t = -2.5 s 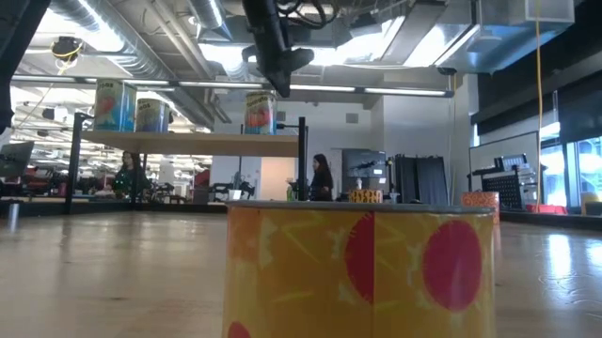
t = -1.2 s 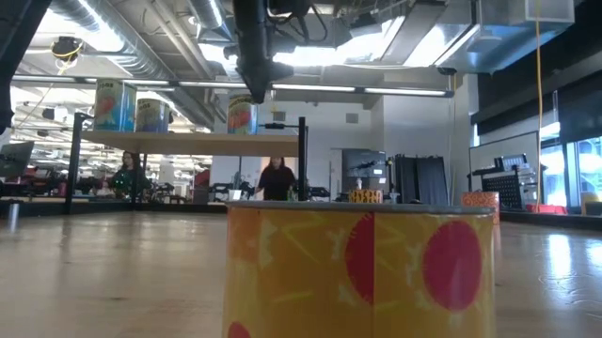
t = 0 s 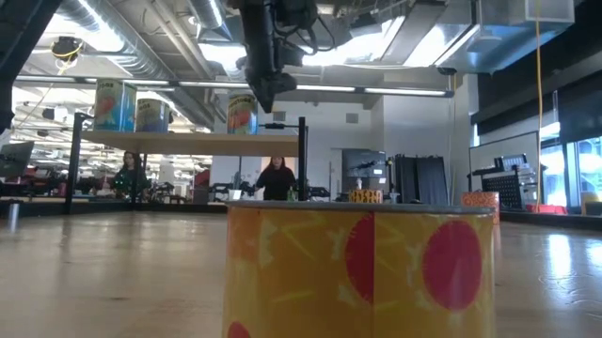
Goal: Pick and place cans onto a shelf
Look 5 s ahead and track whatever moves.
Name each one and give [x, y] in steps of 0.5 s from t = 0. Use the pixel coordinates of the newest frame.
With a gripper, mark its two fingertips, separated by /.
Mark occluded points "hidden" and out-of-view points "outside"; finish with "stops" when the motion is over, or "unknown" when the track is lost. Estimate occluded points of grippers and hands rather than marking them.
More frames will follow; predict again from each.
tomato can: [243, 114] [229, 114] [215, 116] [211, 116] stops
robot's left gripper: [269, 112]/[269, 112] [247, 115]/[247, 115] [234, 116]/[234, 116] [234, 110]/[234, 110] [228, 111]/[228, 111] [218, 111]/[218, 111] [211, 111]/[211, 111] [227, 98]/[227, 98] [243, 44]/[243, 44] outside outside

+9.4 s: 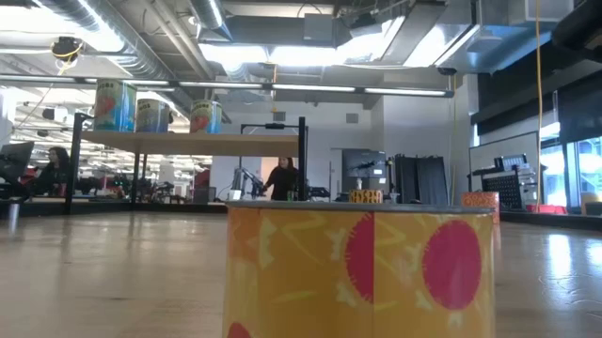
carrots can: hidden hidden hidden hidden hidden [506, 3] [428, 18] [347, 55] [339, 111] [332, 152] [332, 171]
robot's right gripper: outside outside outside outside outside outside outside [349, 10]/[349, 10] [326, 73]/[326, 73] [334, 113]/[334, 113] [333, 114]/[332, 117]

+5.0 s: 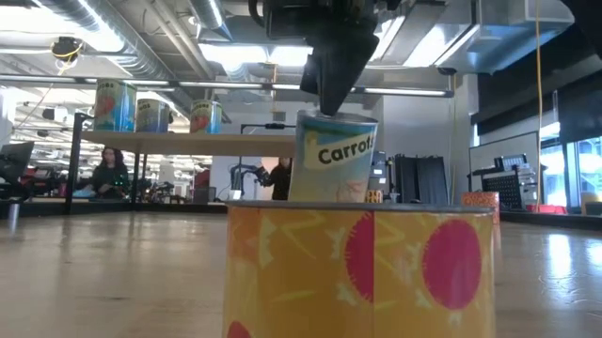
robot's left gripper: outside outside outside outside outside outside [316, 22]/[311, 18] [327, 66]/[324, 62] [339, 96]/[337, 93] [339, 108]/[337, 107] [342, 136]/[341, 135]
robot's right gripper: [333, 114]/[332, 117] [325, 111]/[323, 114] outside outside outside outside outside stops

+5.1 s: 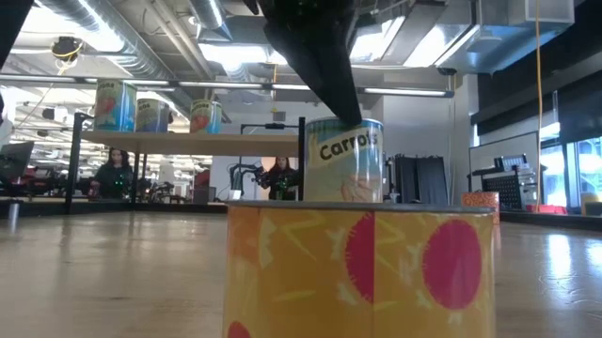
carrots can: [343, 175] [350, 177] [325, 140] [273, 63] [258, 33] [249, 43] [223, 62] [189, 85] [178, 99] [182, 106] [184, 108]
robot's left gripper: [342, 136]/[341, 136] [340, 139]/[340, 139] [332, 87]/[332, 86] [283, 3]/[283, 3] outside [267, 6]/[267, 6] [223, 34]/[223, 34] [184, 61]/[184, 61] [193, 76]/[193, 76] [198, 85]/[198, 85] [200, 88]/[201, 88]

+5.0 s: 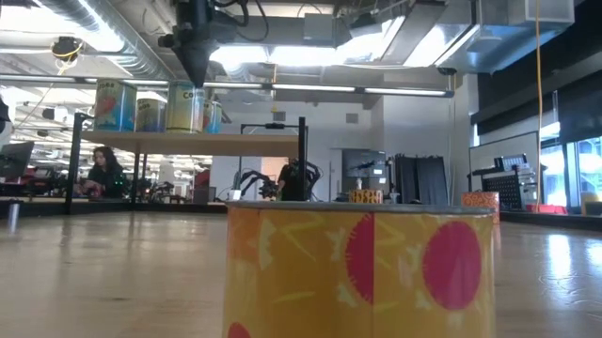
robot's left gripper: [200, 88]/[201, 88] [199, 88]/[202, 88] [211, 62]/[214, 62] [232, 25]/[234, 23] outside outside outside outside outside outside outside
robot's right gripper: outside outside outside outside outside outside outside outside outside outside [447, 32]/[449, 38]

